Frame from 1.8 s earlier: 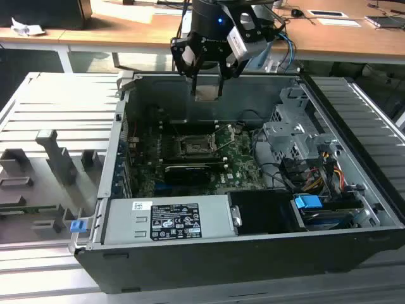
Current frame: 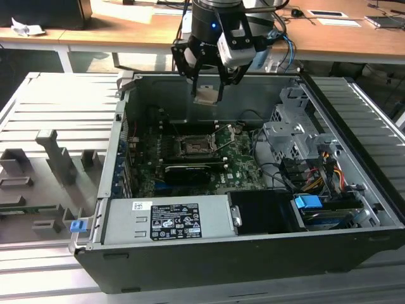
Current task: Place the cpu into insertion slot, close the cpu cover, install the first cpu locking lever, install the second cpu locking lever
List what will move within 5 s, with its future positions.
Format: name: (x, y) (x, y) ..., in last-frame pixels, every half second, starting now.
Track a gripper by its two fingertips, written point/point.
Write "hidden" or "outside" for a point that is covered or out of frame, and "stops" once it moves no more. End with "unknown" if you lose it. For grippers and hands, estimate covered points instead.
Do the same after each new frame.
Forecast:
gripper: (218, 100)/(196, 96) (218, 102)/(197, 97) (218, 103)/(197, 99) (218, 104)/(198, 99) (219, 105)/(199, 99) (219, 106)/(199, 99) (219, 106)/(200, 99) (219, 107)/(200, 99) (219, 108)/(201, 99) (219, 109)/(203, 99) (219, 111)/(205, 100)

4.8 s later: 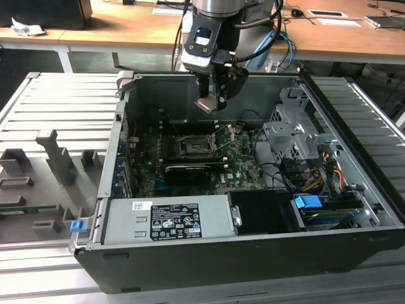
square silver CPU: (208, 103) (208, 104) (208, 106) (208, 109) (208, 113) (208, 116) (207, 120) (204, 124) (202, 129) (199, 133) (198, 138)
gripper: (219, 110)/(204, 99) (218, 112)/(206, 100) (217, 114)/(208, 102) (217, 117)/(209, 104) (216, 122)/(210, 108) (215, 126)/(211, 112) (211, 130)/(207, 116) (207, 136)/(204, 122) (203, 140)/(201, 126) (202, 143)/(200, 130) (200, 148)/(198, 134)

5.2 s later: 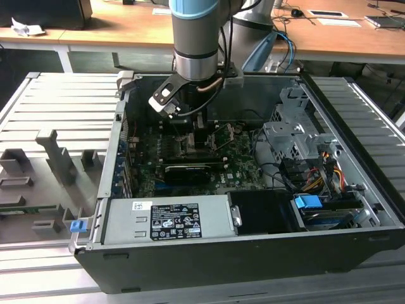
gripper: (200, 149)/(198, 136) (199, 150)/(198, 137) (199, 151)/(197, 138) (198, 152)/(197, 139) (198, 153)/(197, 140) (198, 153)/(197, 140) (198, 154)/(197, 141) (198, 155)/(197, 140) (198, 154)/(197, 139) (198, 151)/(197, 139) (198, 145)/(198, 145)

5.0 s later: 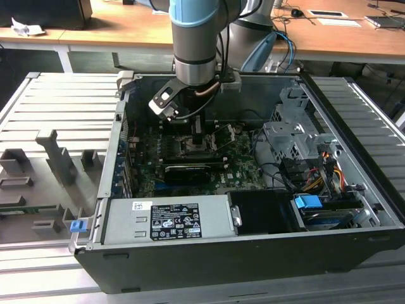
gripper: (198, 145)/(198, 145) (198, 144)/(198, 144) (198, 144)/(198, 144) (199, 144)/(199, 144) (199, 142)/(199, 142) (199, 141)/(199, 141) (199, 141)/(199, 141) (199, 138)/(199, 138) (200, 136)/(200, 136) (200, 133)/(200, 133) (200, 132)/(200, 132)

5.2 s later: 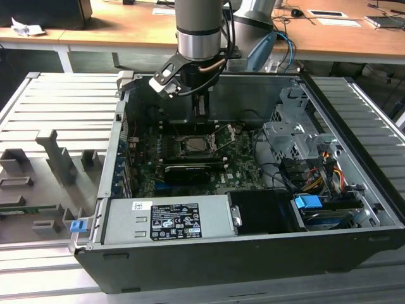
gripper: (201, 132)/(201, 132) (204, 132)/(204, 131) (208, 132)/(208, 131) (212, 131)/(212, 131) (215, 131)/(215, 131) (217, 131)/(217, 131) (220, 131)/(220, 131) (223, 131)/(223, 131) (226, 131)/(226, 131) (229, 131)/(229, 131) (232, 131)/(232, 131)

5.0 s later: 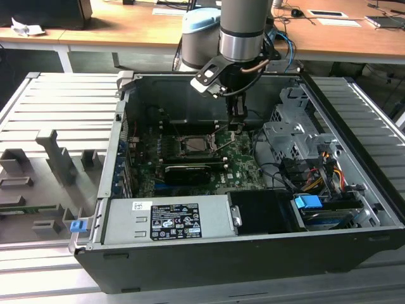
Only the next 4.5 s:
gripper: (232, 131)/(232, 131) (235, 131)/(235, 131) (241, 131)/(240, 131) (243, 131)/(243, 131) (244, 131)/(244, 131) (246, 131)/(246, 130) (248, 131)/(248, 130) (251, 130)/(251, 130) (253, 130)/(253, 130) (253, 133)/(253, 133)

